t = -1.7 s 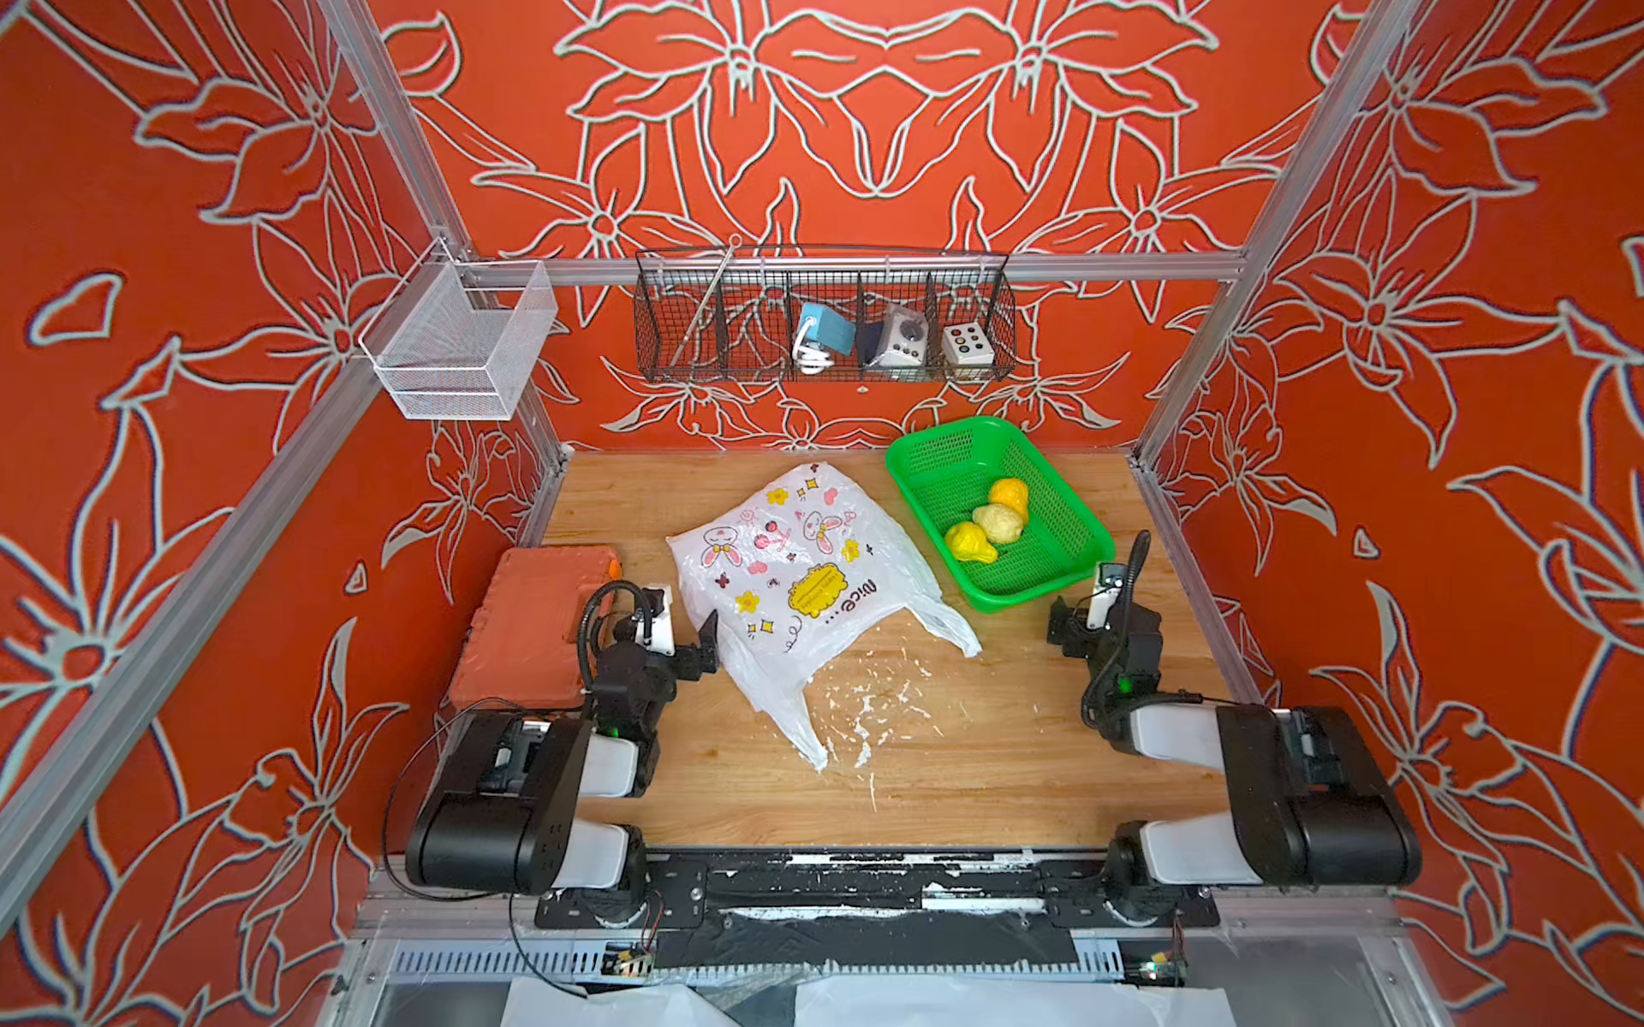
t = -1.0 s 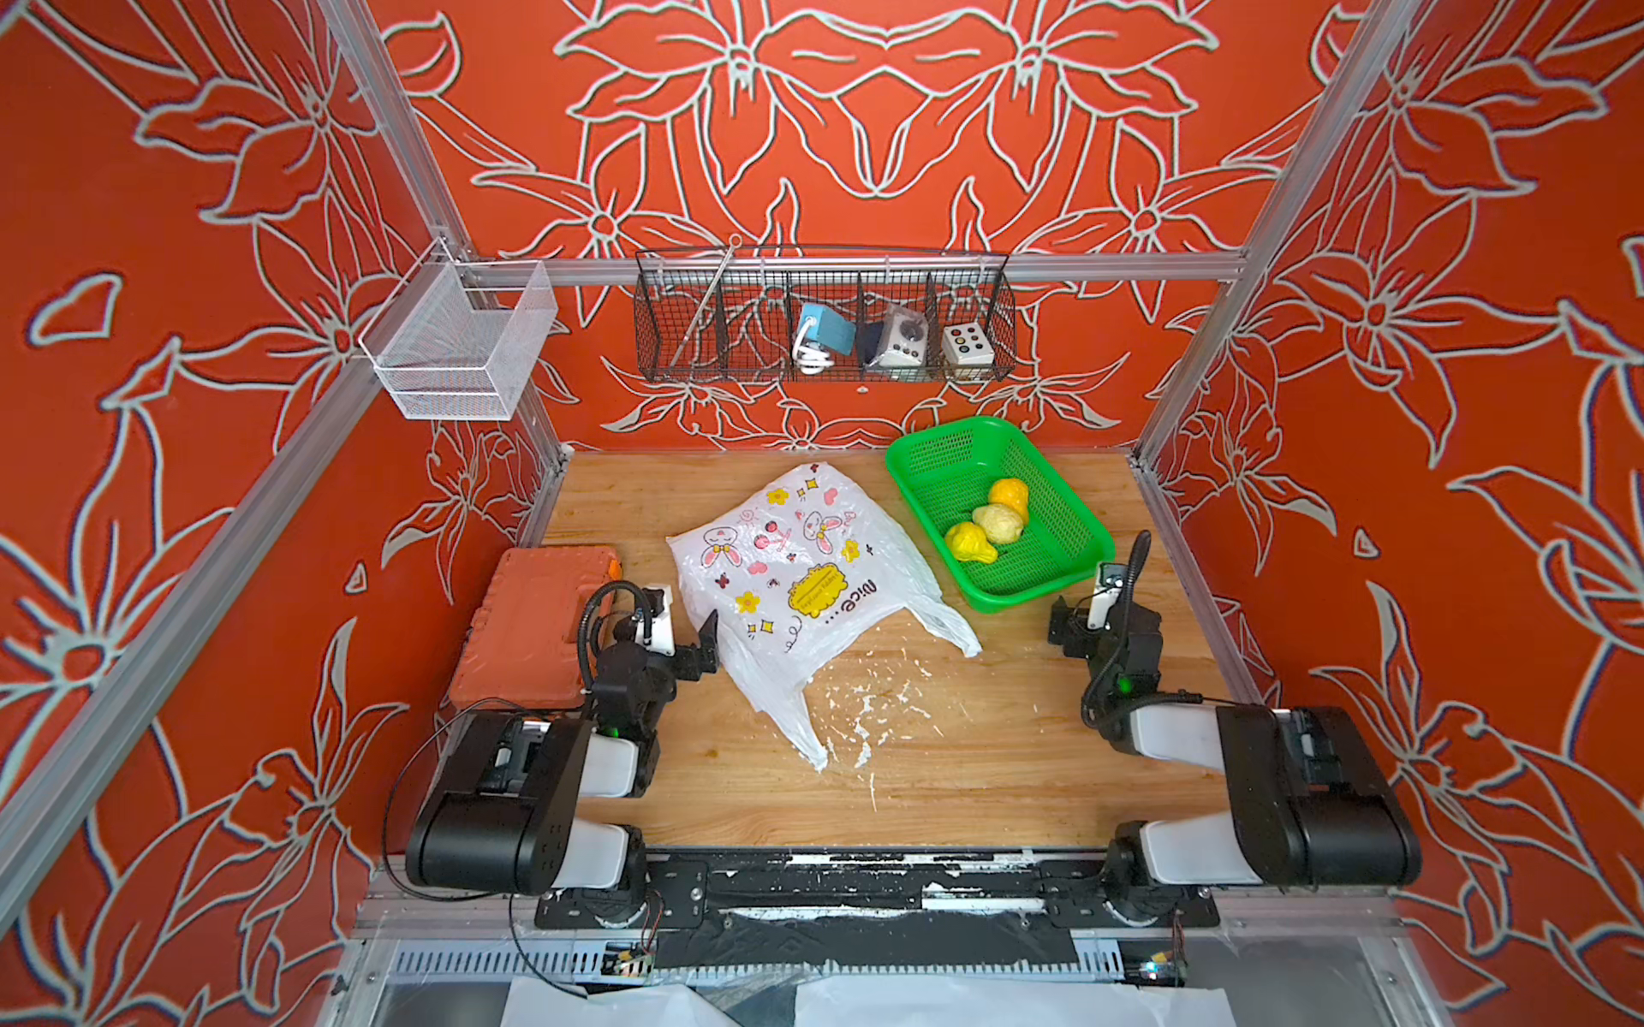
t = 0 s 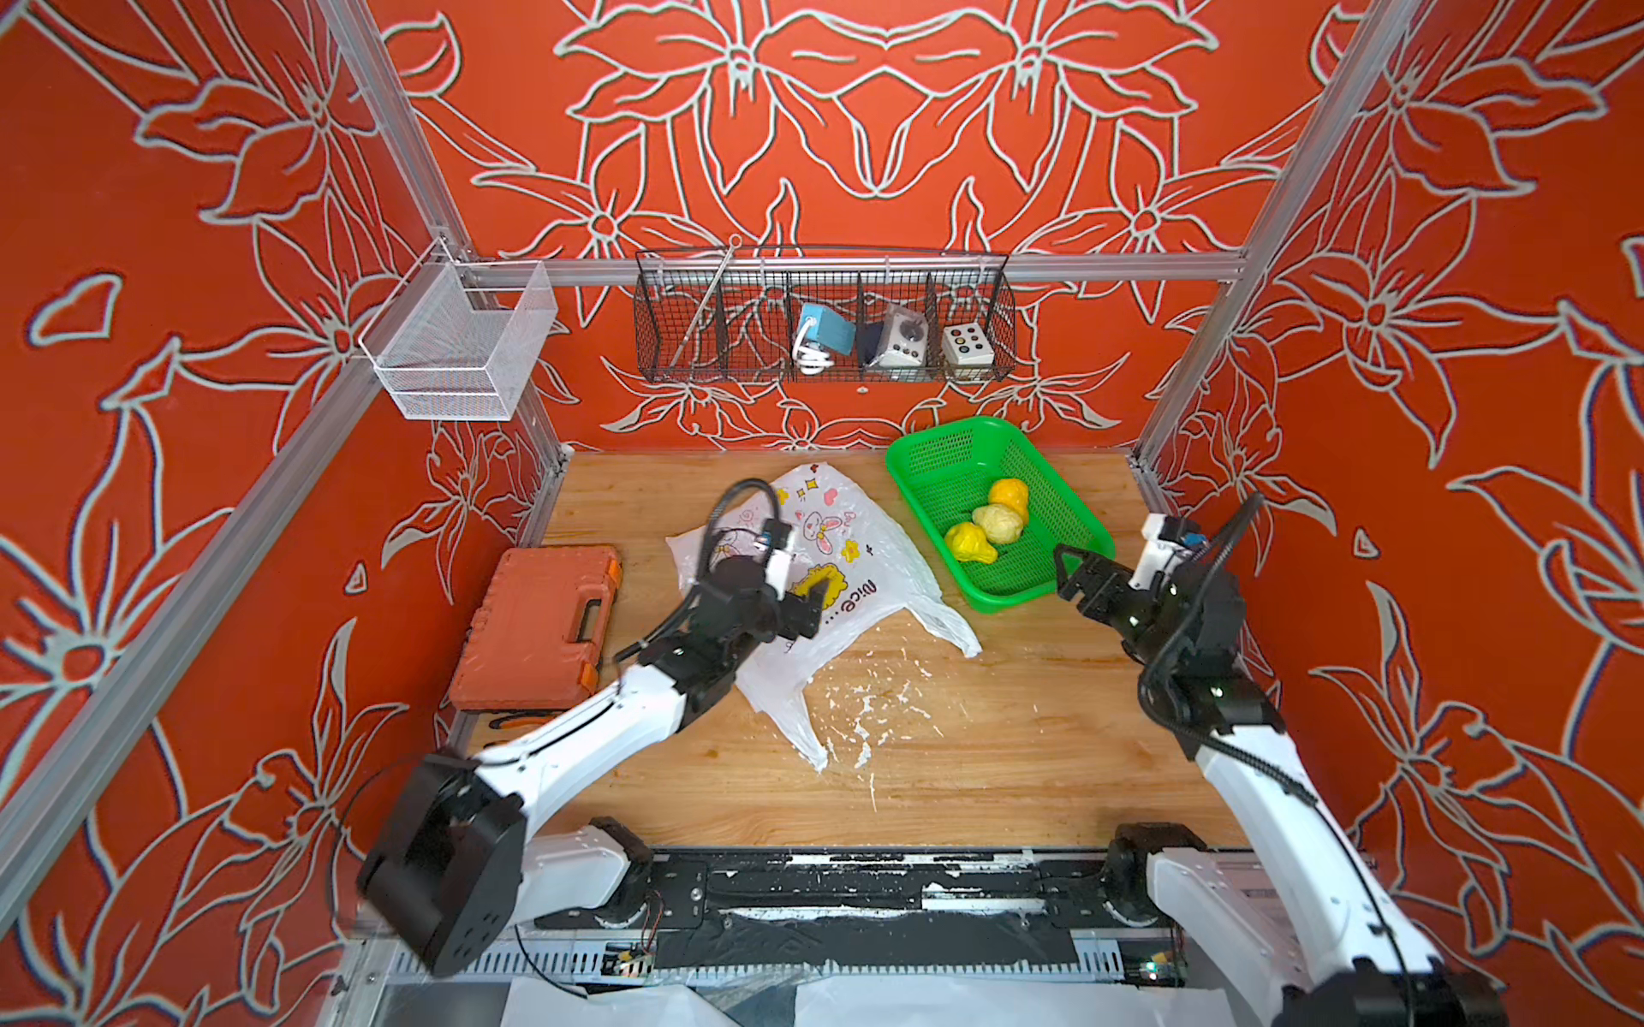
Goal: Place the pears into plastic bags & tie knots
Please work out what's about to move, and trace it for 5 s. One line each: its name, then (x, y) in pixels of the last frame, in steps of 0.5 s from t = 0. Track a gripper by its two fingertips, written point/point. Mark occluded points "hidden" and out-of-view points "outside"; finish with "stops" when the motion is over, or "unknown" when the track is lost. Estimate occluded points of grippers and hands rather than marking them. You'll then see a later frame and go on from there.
white printed plastic bag: (807, 585) (809, 585) (811, 585) (812, 591) (812, 603) (812, 616) (821, 616) (828, 625) stops
green plastic basket: (999, 513) (999, 513) (999, 513) (999, 513) (999, 513) (999, 513) (999, 513) (999, 513) (1008, 534) (1029, 567) (1038, 570)
pale cream pear: (997, 521) (997, 521) (997, 521) (997, 521) (997, 521) (997, 521) hidden hidden (1009, 540) (1027, 567) hidden
bright yellow pear: (968, 542) (968, 542) (968, 542) (968, 542) hidden hidden hidden hidden (978, 561) (997, 602) (1004, 619)
orange-yellow pear: (1010, 498) (1010, 498) (1010, 498) (1010, 498) (1010, 498) (1010, 498) (1010, 498) (1008, 498) (1020, 516) (1041, 543) (1043, 544)
robot's left gripper: (770, 560)/(826, 582) (832, 623)/(874, 660) (847, 634)/(849, 635) (853, 603)/(854, 604) (855, 610)/(856, 611) (838, 613)/(881, 647) (859, 610)/(860, 611) (833, 577)/(835, 578) stops
robot's right gripper: (1058, 549)/(1102, 568) (1011, 601)/(1051, 625) (947, 622)/(978, 641) (897, 601)/(927, 628) (871, 585)/(882, 596) (871, 581)/(872, 581) (873, 582)/(890, 597) (991, 485)/(1031, 512) (992, 570)/(1039, 584) (1012, 585)/(1068, 606) (1010, 582)/(1065, 602)

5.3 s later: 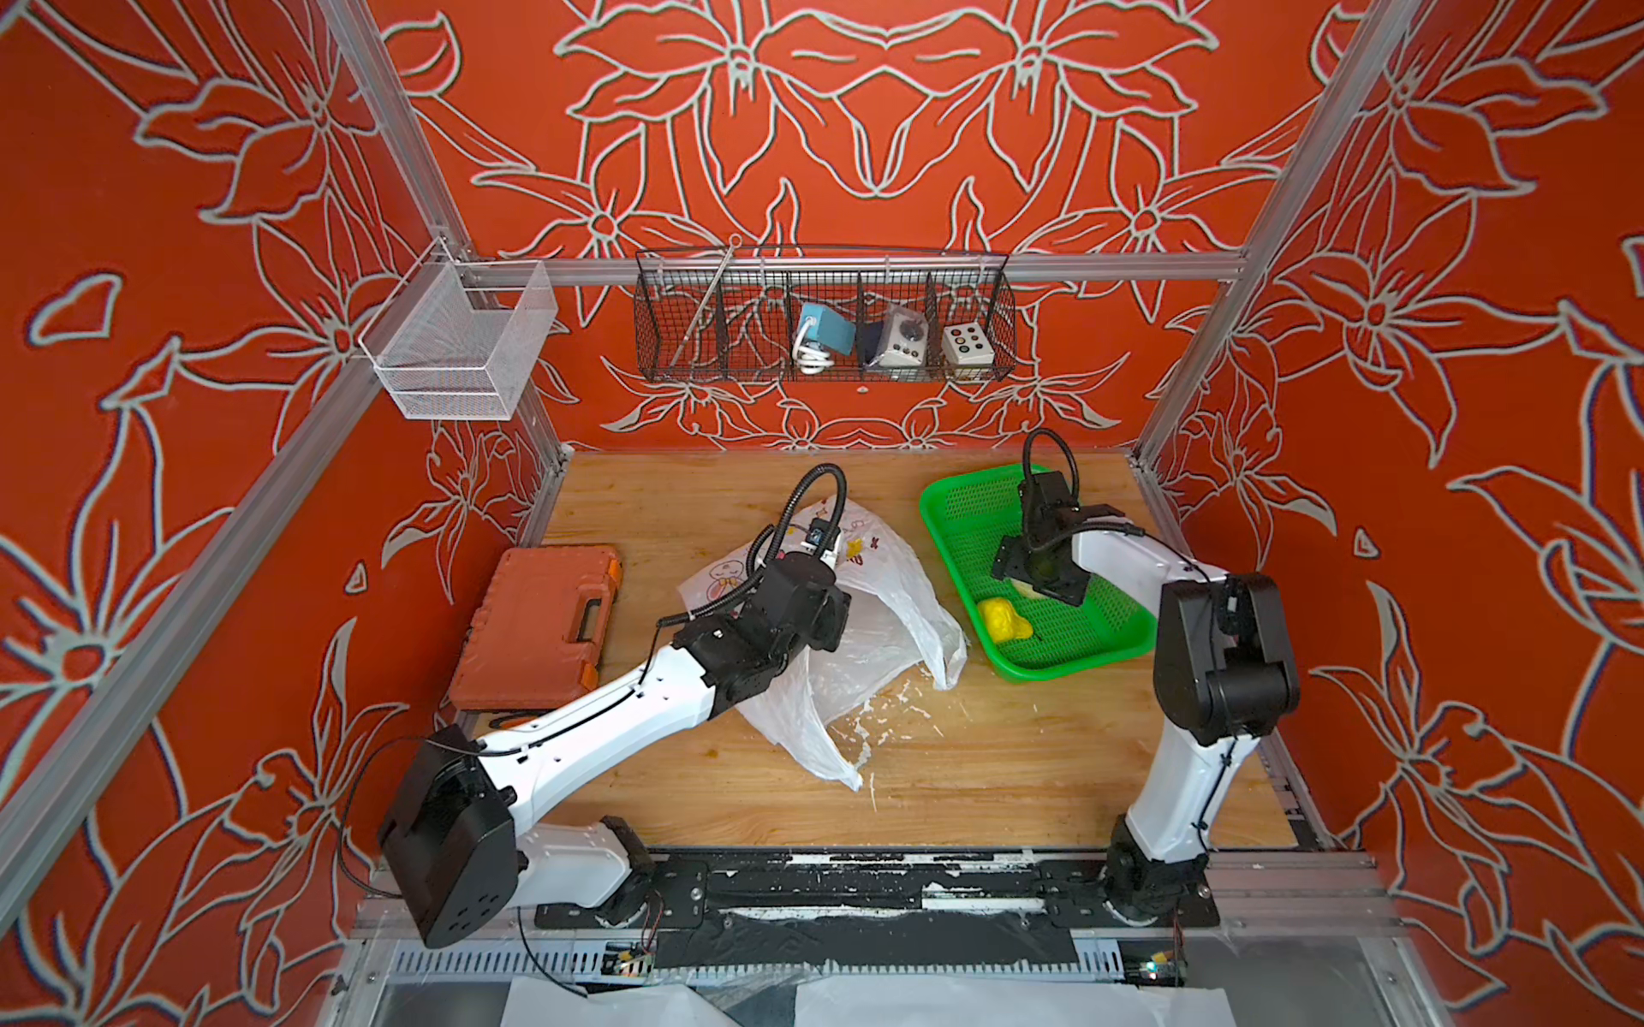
pale cream pear: (1033, 583) (1002, 597) (972, 612) (948, 624) hidden hidden hidden hidden hidden hidden hidden
robot's left gripper: (827, 584)/(828, 585) (828, 584)/(829, 585) (830, 586)/(831, 587) (846, 579)/(847, 580) (867, 599)/(868, 600) (850, 604)/(852, 604) stops
robot's right gripper: (1007, 573)/(1061, 592) (1012, 562)/(1053, 578) (1017, 548)/(1055, 569) (916, 644)/(948, 651) (850, 628)/(890, 635) (880, 620)/(926, 620) (996, 599)/(1058, 614) (989, 618)/(1046, 624) (994, 593)/(1043, 602) (1003, 587)/(1021, 591) (984, 593)/(1005, 596)

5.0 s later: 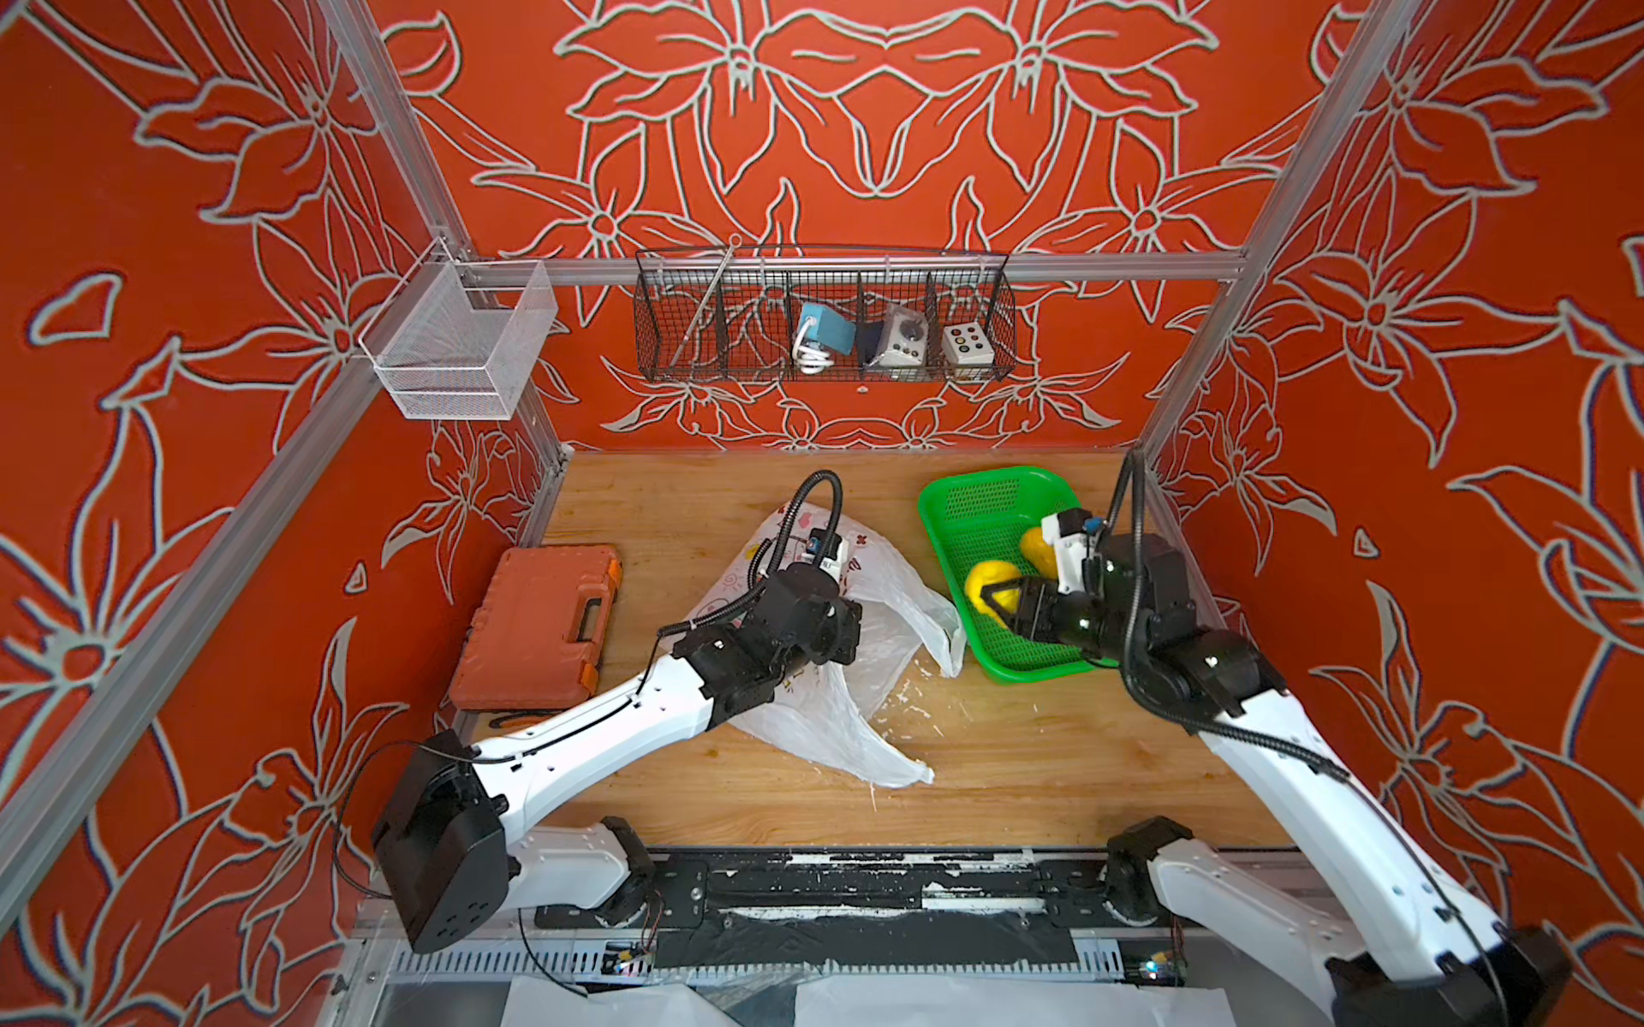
bright yellow pear: (994, 588) (894, 660) hidden (866, 619) (871, 621) (871, 621) (871, 621) (871, 621) (871, 621) hidden (860, 624)
orange-yellow pear: (1040, 549) (1040, 549) (1040, 549) hidden (1040, 555) (1040, 552) (1038, 564) (956, 624) (891, 650) hidden hidden
robot's right gripper: (984, 593)/(1005, 596) (872, 653)/(892, 655) (834, 615)/(876, 617) (997, 547)/(1050, 566) (1029, 547)/(1086, 557) (1017, 539)/(1066, 547) (1017, 549)/(1053, 558) (936, 618)/(967, 620) (852, 635)/(882, 638) (826, 631)/(868, 630) (889, 632)/(927, 625)

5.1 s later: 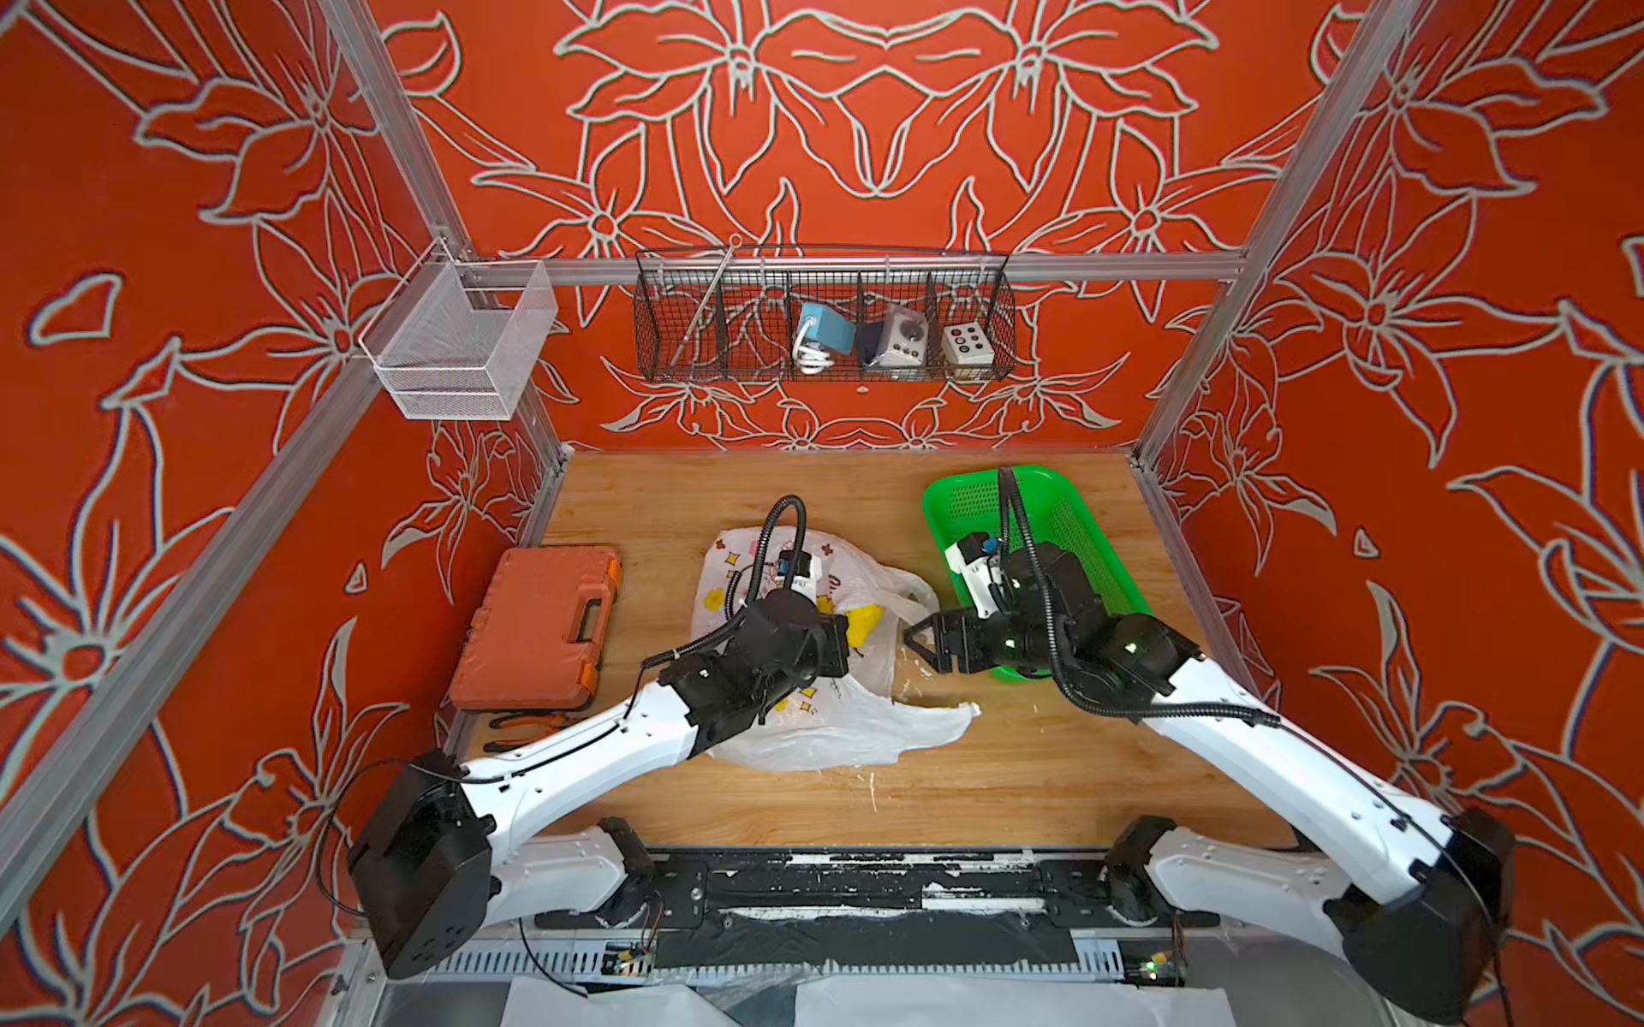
white printed plastic bag: (814, 655) (814, 655) (821, 651) (852, 646) (870, 644) (867, 644) (867, 642) (865, 636) (864, 630) (877, 620) (885, 603)
robot's left gripper: (843, 620)/(844, 620) (841, 620)/(843, 620) (834, 613)/(836, 613) (858, 563)/(860, 563) (863, 583)/(864, 583) (863, 584)/(864, 584) (830, 556)/(861, 560) (760, 526)/(803, 549) (804, 549)/(843, 588) (856, 533)/(881, 556) (888, 546)/(888, 547)
robot's right gripper: (905, 638)/(946, 629) (912, 652)/(957, 635) (928, 612)/(929, 611) (953, 607)/(992, 595) (949, 679)/(980, 663) (896, 752)/(927, 731) (902, 705)/(903, 704) (878, 588)/(879, 587) (872, 553)/(873, 552) (868, 545)/(869, 544) (910, 565)/(946, 523)

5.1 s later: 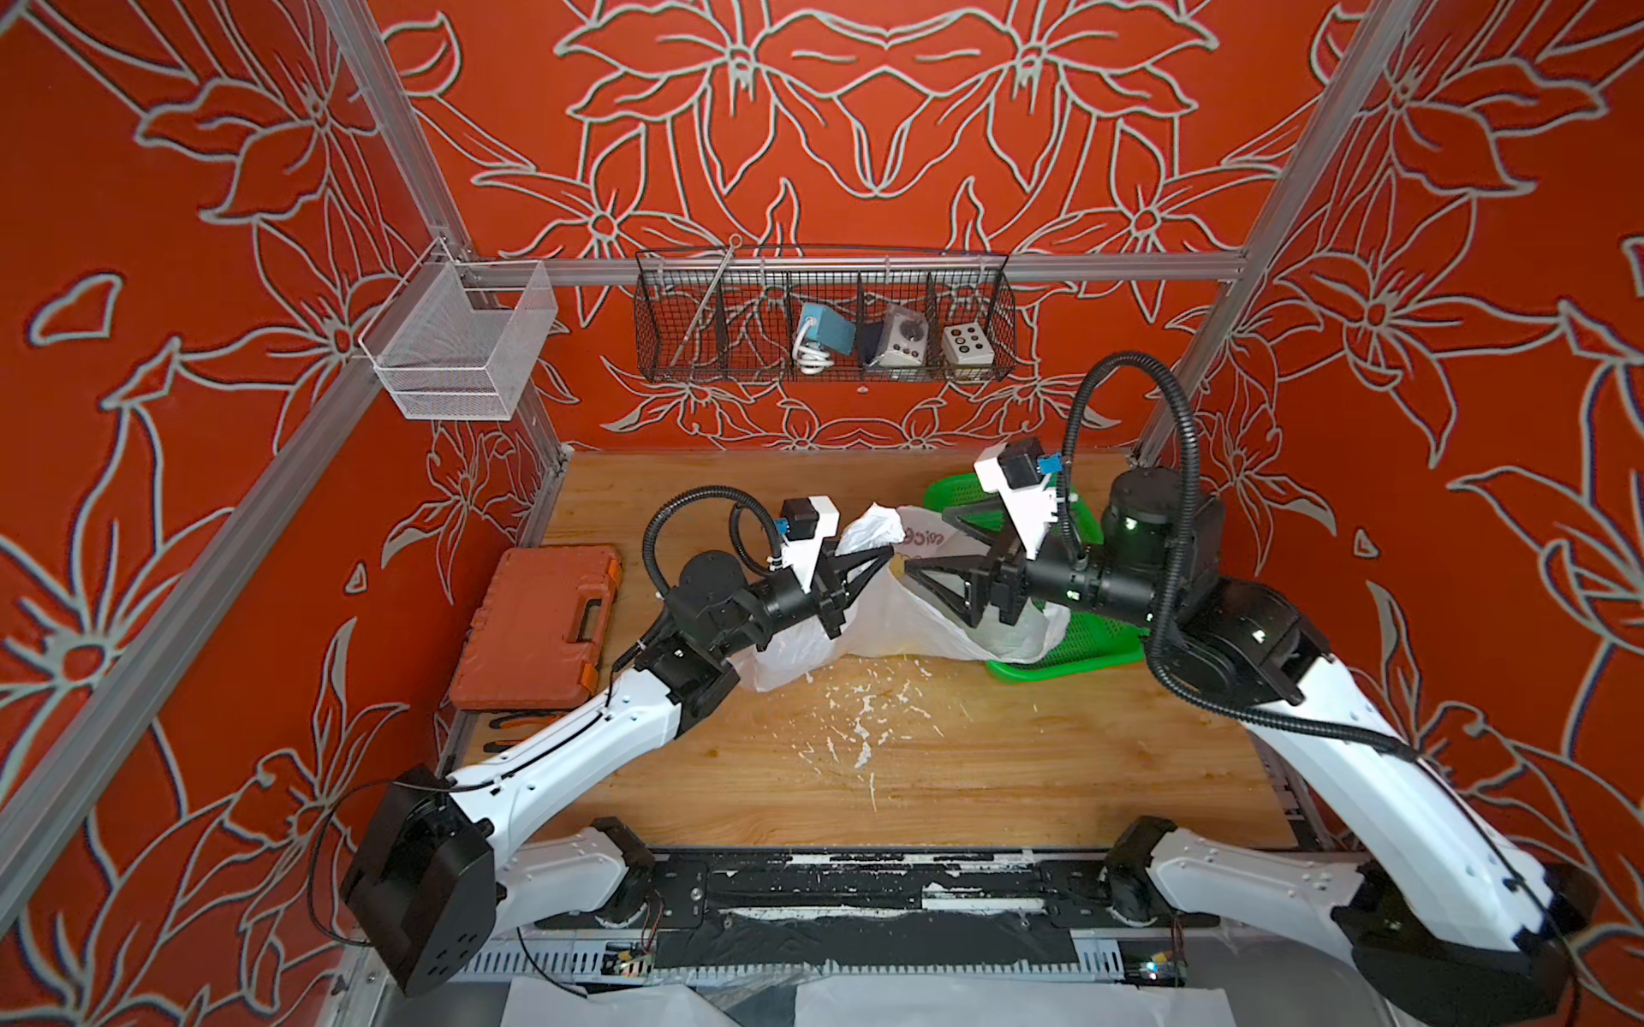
white printed plastic bag: (886, 601) (891, 603) (896, 578) (894, 584) (899, 570) (895, 567) (883, 567) (877, 570) (864, 598) (855, 628) (862, 634)
robot's left gripper: (891, 549)/(891, 550) (904, 574)/(905, 576) (821, 509)/(856, 548) (868, 480)/(914, 519) (891, 499)/(912, 512) (884, 516)/(886, 517) (851, 512)/(852, 513) (847, 518)/(848, 519) (816, 500)/(817, 501) (829, 522)/(830, 522) (827, 524)/(828, 524)
robot's right gripper: (904, 563)/(938, 517) (854, 515)/(860, 503) (882, 443)/(884, 443) (866, 460)/(867, 460) (870, 450)/(872, 449) (880, 441)/(922, 432) (986, 568)/(1059, 552) (1021, 562)/(1032, 560) (992, 492)/(993, 492) (885, 506)/(936, 492) (962, 624)/(1005, 578)

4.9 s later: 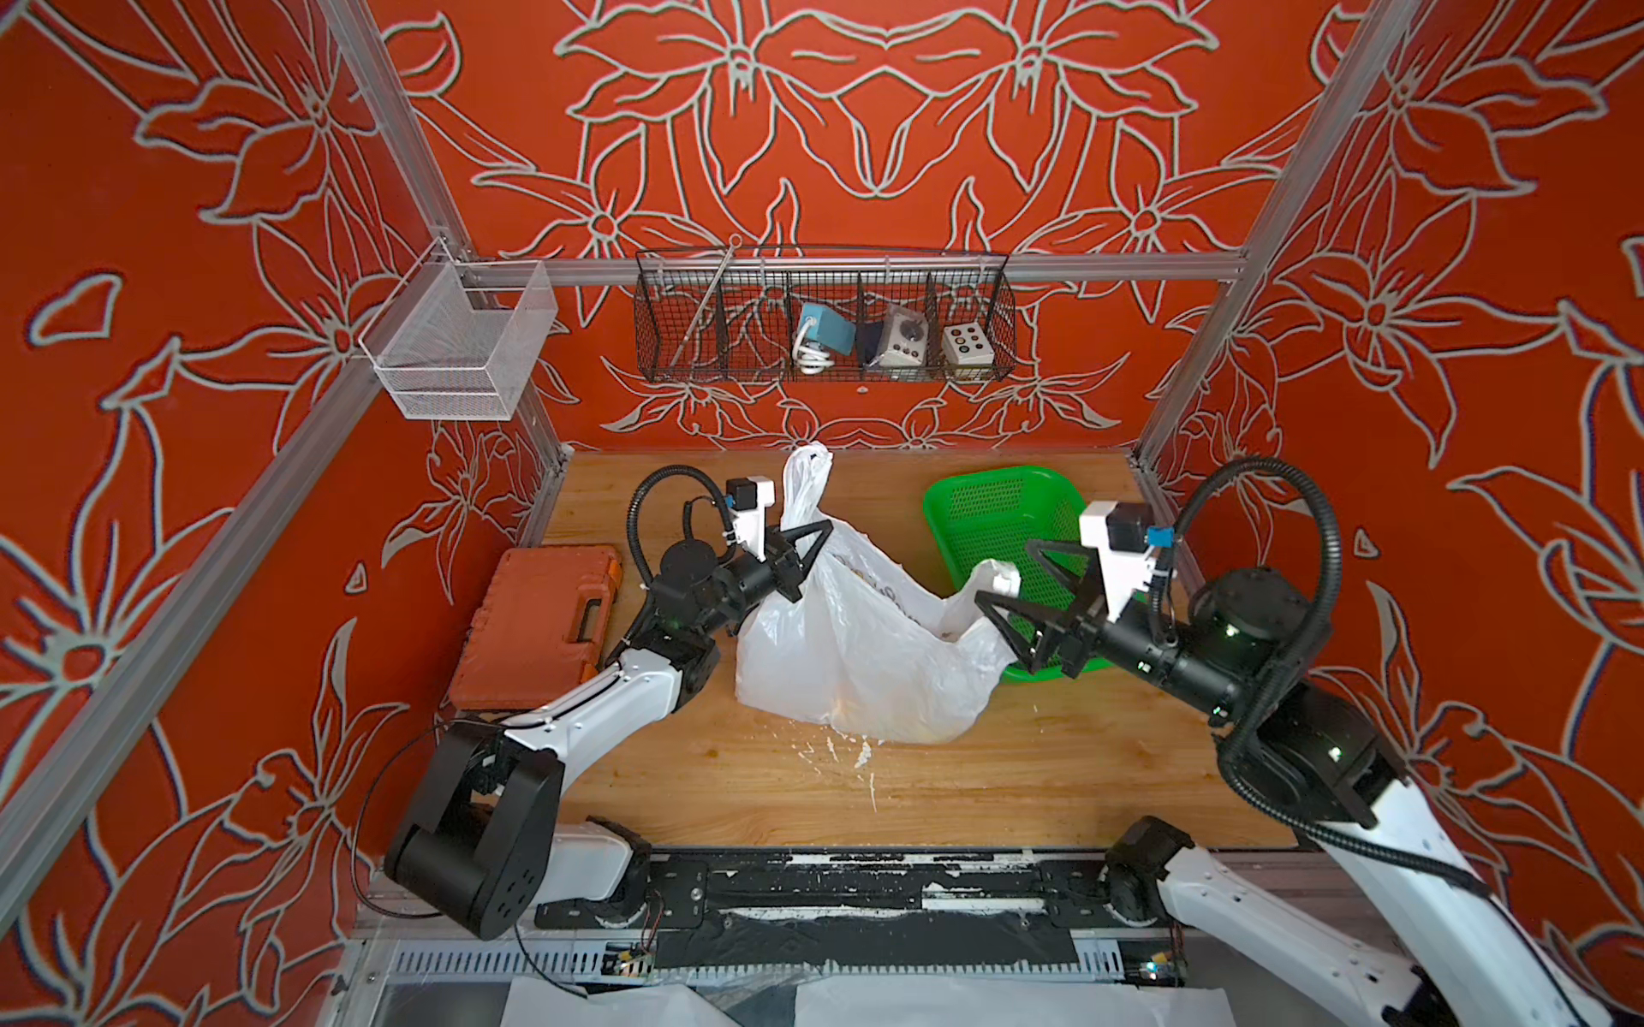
robot's left gripper: (828, 524)/(829, 524) (830, 523)/(831, 524) (835, 526)/(836, 527) (837, 524)/(838, 525) (870, 544)/(871, 545) (880, 563)/(882, 566) (863, 563)/(882, 592) (867, 554)/(882, 580) (877, 563)/(877, 564) (885, 567)/(886, 568) (895, 572)/(895, 573)
robot's right gripper: (973, 589)/(1019, 544) (954, 658)/(993, 613) (935, 570)/(937, 568) (932, 539)/(933, 538) (906, 560)/(907, 559) (913, 562)/(914, 560) (912, 562)/(913, 560) (902, 561)/(902, 560) (904, 550)/(905, 549) (911, 532)/(913, 530) (899, 553)/(900, 552)

